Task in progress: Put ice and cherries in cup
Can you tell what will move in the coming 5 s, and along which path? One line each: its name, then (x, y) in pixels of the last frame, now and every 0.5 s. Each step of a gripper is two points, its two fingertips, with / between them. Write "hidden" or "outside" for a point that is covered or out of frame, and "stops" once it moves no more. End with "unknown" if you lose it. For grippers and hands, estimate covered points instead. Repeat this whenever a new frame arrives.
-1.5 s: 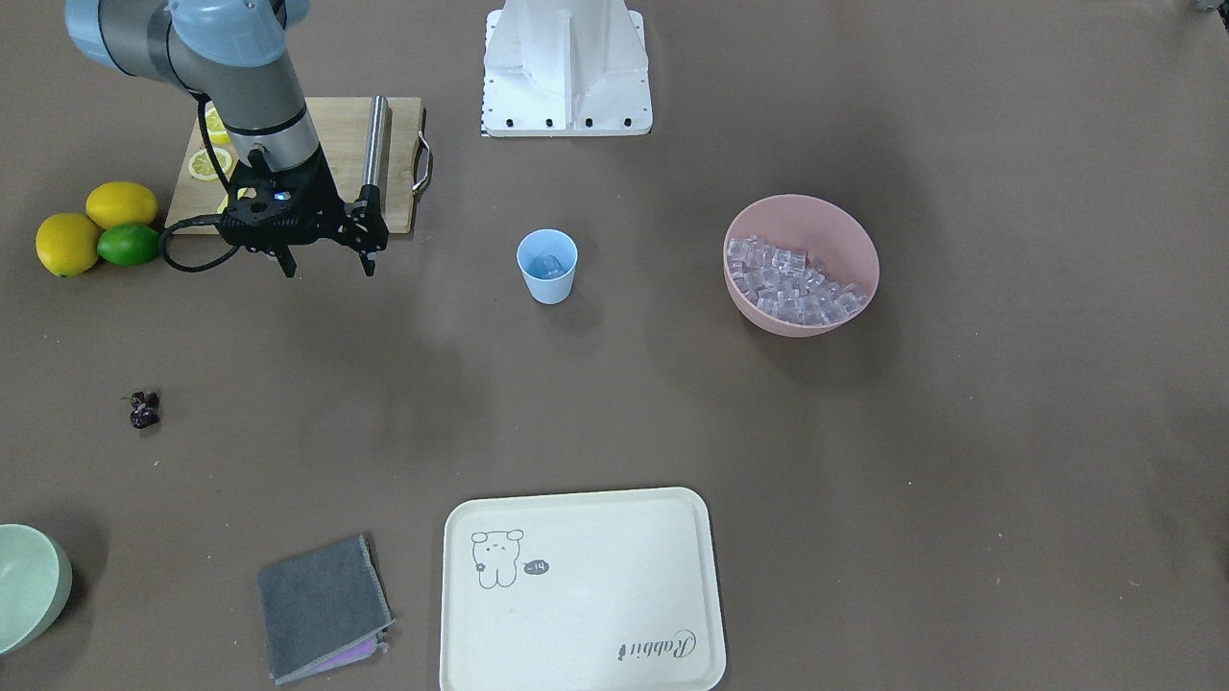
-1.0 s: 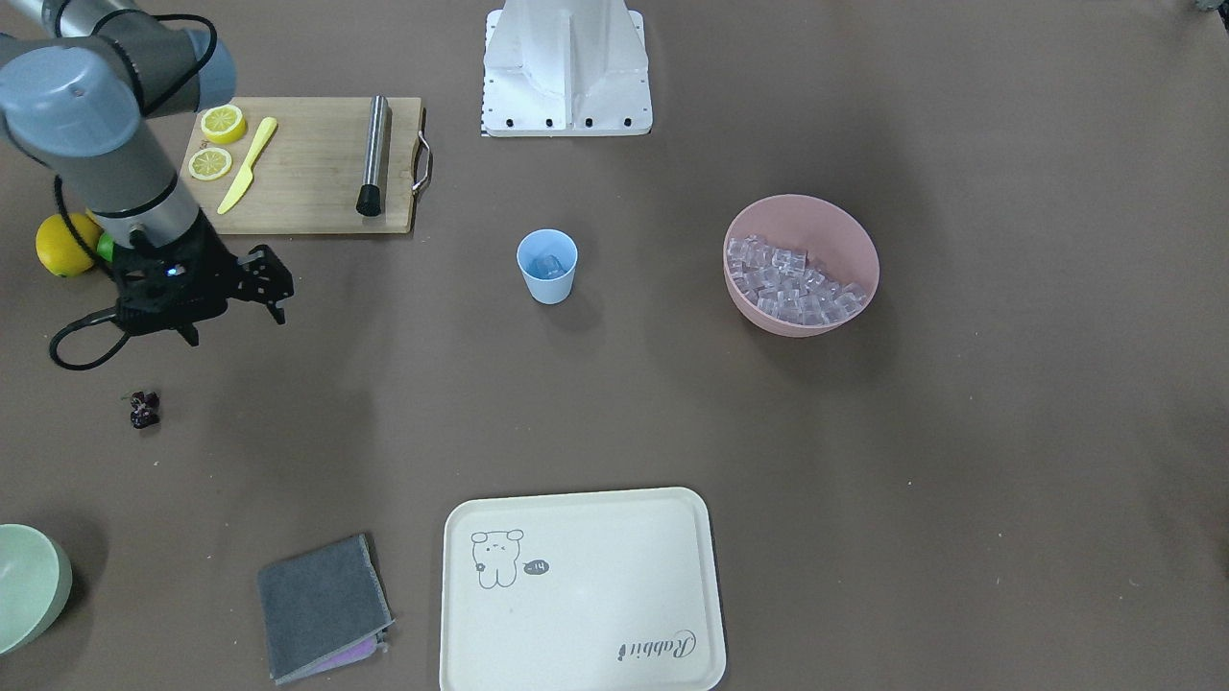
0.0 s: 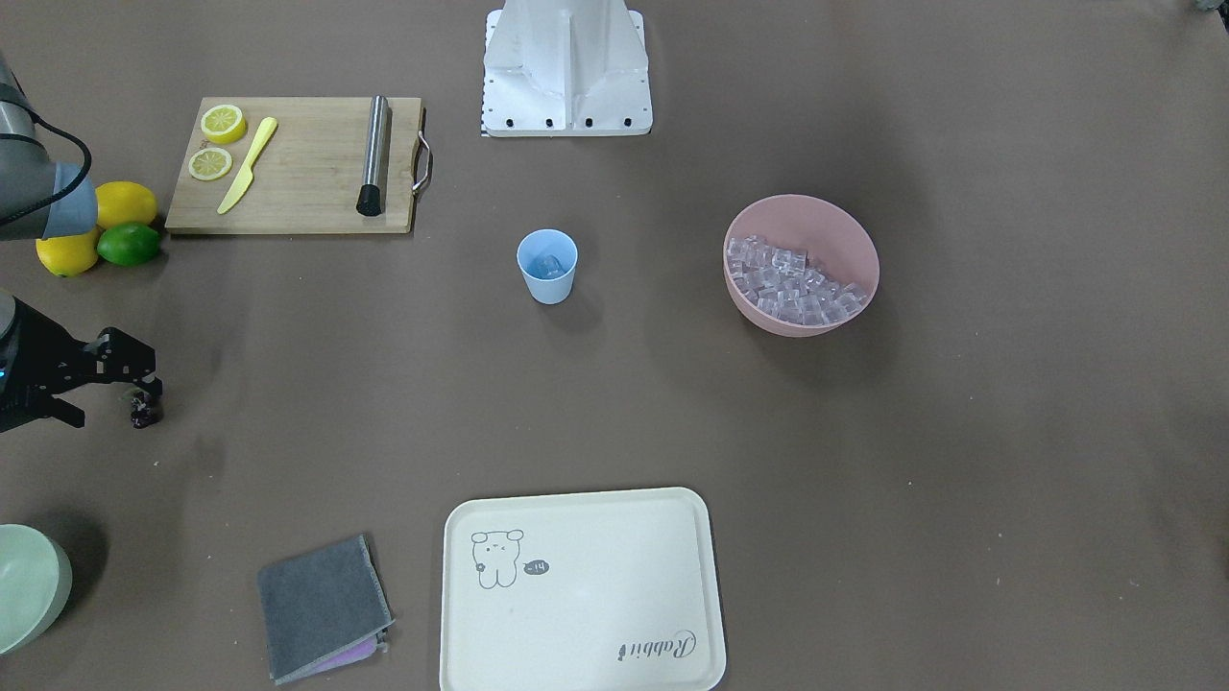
dark cherries: (144, 409) (144, 409) (144, 409) (146, 409) (153, 411) (170, 410) (305, 373) (449, 319) (490, 295) (519, 274) (548, 254)
robot's right gripper: (160, 392)/(87, 420) (142, 391)/(81, 413) (146, 396)/(120, 406) (140, 393)/(115, 402) (135, 396)/(129, 398) (159, 396)/(158, 396) (292, 363)/(291, 364) (449, 305)/(448, 306) (530, 241)/(529, 241) (553, 235)/(552, 235) (549, 237)/(548, 237)

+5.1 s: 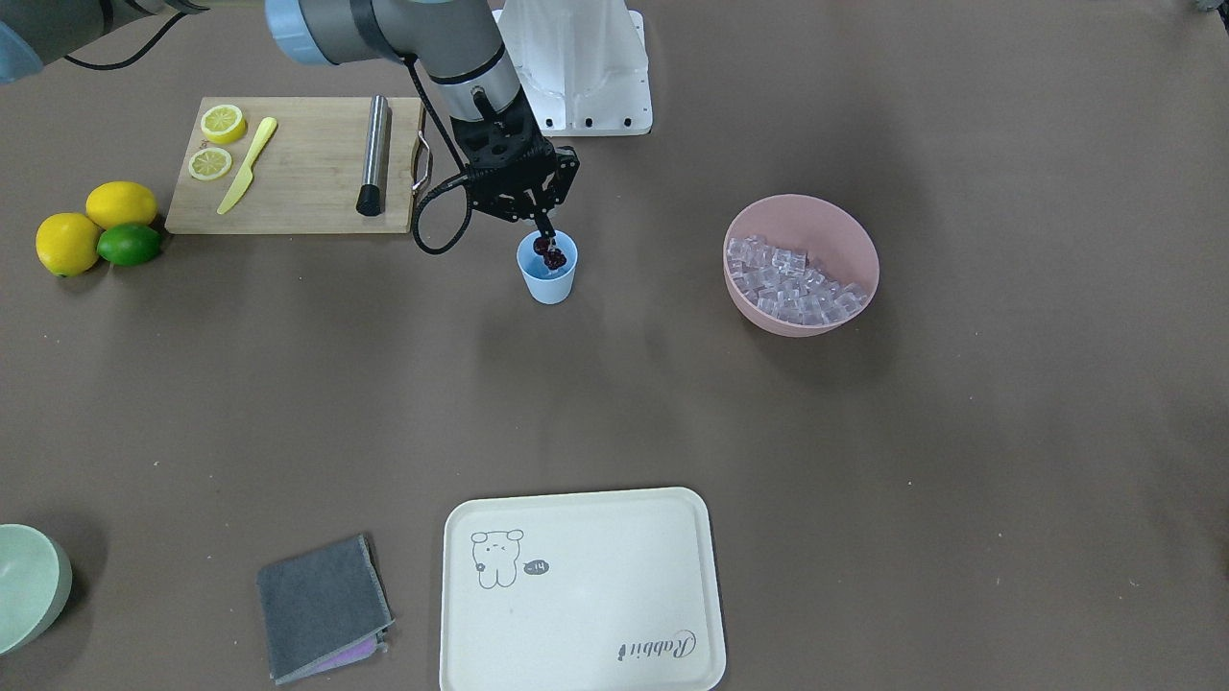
robot's right gripper: (549, 236)/(549, 236) (555, 228)/(533, 237) (563, 207)/(500, 228) (465, 243)/(392, 268) (274, 278)/(192, 312) outside outside outside outside outside outside

